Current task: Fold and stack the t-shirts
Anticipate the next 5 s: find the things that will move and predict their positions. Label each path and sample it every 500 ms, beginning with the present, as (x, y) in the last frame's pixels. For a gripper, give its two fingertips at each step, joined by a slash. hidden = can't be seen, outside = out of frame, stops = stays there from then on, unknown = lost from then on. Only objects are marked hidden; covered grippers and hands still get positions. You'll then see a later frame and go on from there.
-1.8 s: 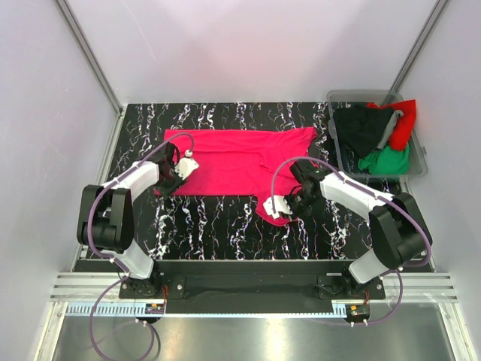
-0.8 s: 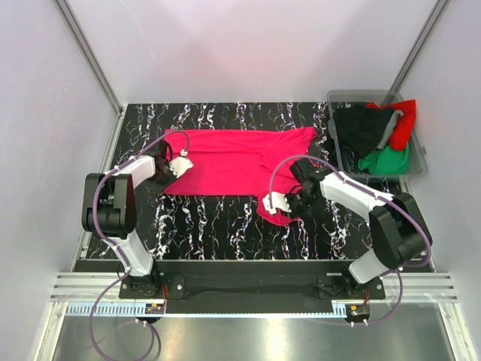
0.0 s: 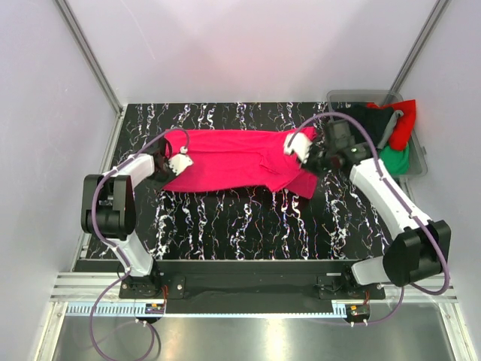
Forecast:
pink t-shirt: (242, 160) (242, 156) stops
robot's left gripper: (159, 189)/(159, 189) (158, 165)/(158, 165) (159, 152)/(159, 152) (161, 148)/(161, 148) (161, 146)/(161, 146) (154, 138)/(165, 148) (162, 151)/(167, 155) (165, 159)/(170, 163) (163, 160)/(168, 164) (158, 159)/(163, 163) (152, 145)/(158, 150)
robot's right gripper: (305, 170)/(305, 170) (306, 144)/(306, 144) (299, 133)/(299, 133) (293, 126)/(293, 126) (293, 116)/(293, 116) (293, 114)/(298, 108) (305, 154)/(310, 149) (309, 167)/(313, 163) (310, 177)/(314, 173) (316, 172)/(319, 170) (315, 154)/(319, 151)

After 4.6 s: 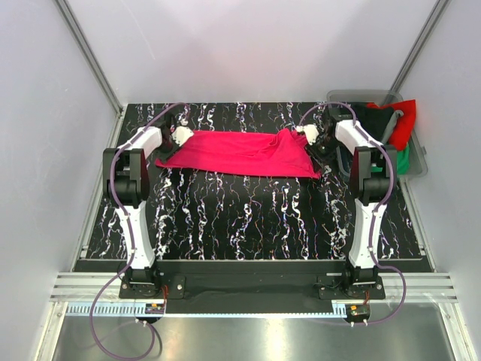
pink t-shirt: (241, 153) (241, 153) (241, 153) (241, 153) (241, 153) (241, 153) (241, 153) (239, 159) (234, 177) (239, 183) (243, 185)
robot's left gripper: (158, 159)/(162, 163) (153, 144)/(158, 150) (158, 157)/(163, 161) (159, 162)/(164, 166) (157, 162)/(162, 165) (155, 155)/(163, 167) (162, 165)/(166, 173) (162, 189)/(162, 189) (181, 226)/(181, 226) (206, 245)/(206, 245) (240, 240)/(240, 240)
robot's right gripper: (316, 172)/(319, 169) (312, 145)/(316, 142) (284, 143)/(287, 140) (273, 146)/(276, 143) (256, 137)/(259, 133) (247, 130)/(251, 125) (251, 136)/(255, 131) (261, 141)/(266, 136) (272, 155)/(277, 152) (269, 154)/(274, 152) (257, 138)/(265, 135)

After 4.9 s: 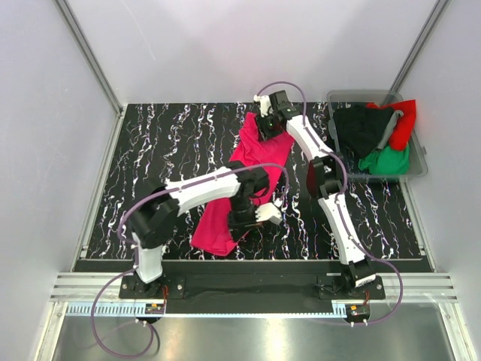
pink t-shirt: (243, 185) (244, 184) (244, 183) (246, 183) (249, 182) (250, 182) (250, 182) (250, 182) (250, 182) (251, 181) (252, 171)
robot's left gripper: (236, 240)/(236, 240) (262, 228)/(264, 238) (239, 232)/(240, 240) (244, 233)/(245, 240) (254, 233)/(255, 240) (253, 228)/(255, 237) (207, 214)/(221, 217) (207, 247)/(221, 241) (213, 245)/(222, 241) (222, 244)/(222, 244) (224, 213)/(224, 213)
robot's right gripper: (259, 140)/(267, 137) (249, 131)/(258, 128) (269, 124)/(278, 123) (268, 141)/(277, 139) (261, 135)/(271, 133) (262, 135)/(272, 134) (280, 183)/(290, 188) (277, 242)/(288, 248) (269, 242)/(278, 247) (274, 245)/(275, 245) (281, 221)/(281, 221)

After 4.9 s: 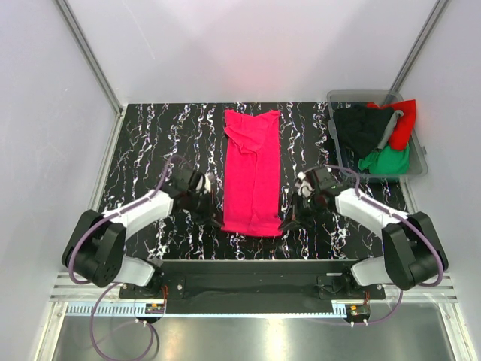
pink t-shirt: (252, 174) (252, 161) (253, 156) (253, 154) (253, 154) (253, 154) (253, 154) (256, 156) (260, 157) (262, 160) (263, 160)
robot's left gripper: (223, 224)/(223, 224) (222, 185)/(222, 185) (227, 164)/(227, 164) (222, 157)/(231, 157) (214, 183)/(227, 180) (220, 200)/(231, 195) (226, 198)/(230, 196) (228, 197)/(228, 197) (227, 179)/(227, 179) (225, 180)/(225, 180) (231, 166)/(231, 166)
robot's right gripper: (280, 229)/(280, 229) (280, 197)/(280, 197) (280, 162)/(280, 162) (275, 152)/(281, 155) (286, 185)/(293, 189) (281, 190)/(287, 195) (277, 190)/(281, 193) (281, 195)/(281, 195) (287, 191)/(287, 191) (290, 190)/(290, 190) (293, 188)/(293, 188)

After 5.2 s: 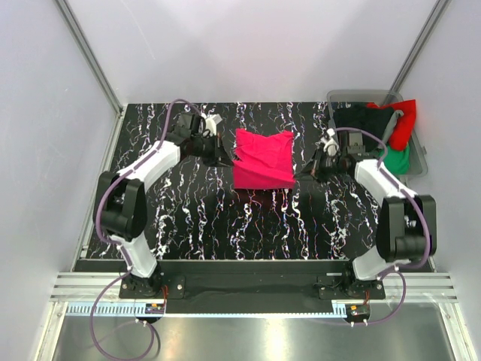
pink t-shirt: (264, 160) (265, 155) (266, 148) (266, 147) (266, 148) (263, 149) (212, 147) (188, 138) (168, 134) (154, 132) (148, 132)
robot's left gripper: (232, 164)/(232, 164) (237, 137)/(237, 137) (224, 124)/(237, 124) (228, 144)/(240, 140) (238, 150)/(245, 145) (241, 151)/(241, 151) (187, 140)/(187, 140) (163, 132)/(163, 132) (142, 126)/(142, 126) (127, 129)/(127, 129) (120, 133)/(120, 133)
robot's right gripper: (295, 178)/(295, 178) (294, 141)/(294, 141) (289, 126)/(294, 130) (289, 127)/(294, 131) (279, 142)/(284, 147) (281, 144)/(287, 148) (310, 132)/(316, 136) (309, 140)/(315, 144) (310, 137)/(316, 141) (310, 137)/(316, 141) (305, 141)/(312, 144)

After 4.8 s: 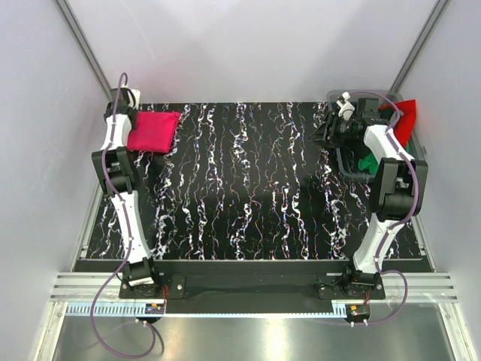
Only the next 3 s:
pink t-shirt: (150, 132) (146, 132) (145, 132) (145, 131) (144, 128) (143, 124) (143, 123)
robot's left gripper: (124, 130)/(124, 130) (119, 133)/(119, 133) (113, 128)/(129, 132) (135, 147)/(145, 150) (141, 153)/(150, 155) (141, 143)/(150, 146) (141, 156)/(161, 162)
robot's right gripper: (308, 139)/(315, 143) (303, 142)/(310, 145) (301, 141)/(308, 145) (301, 141)/(308, 145) (300, 147)/(308, 151) (301, 147)/(308, 151) (299, 147)/(315, 152)

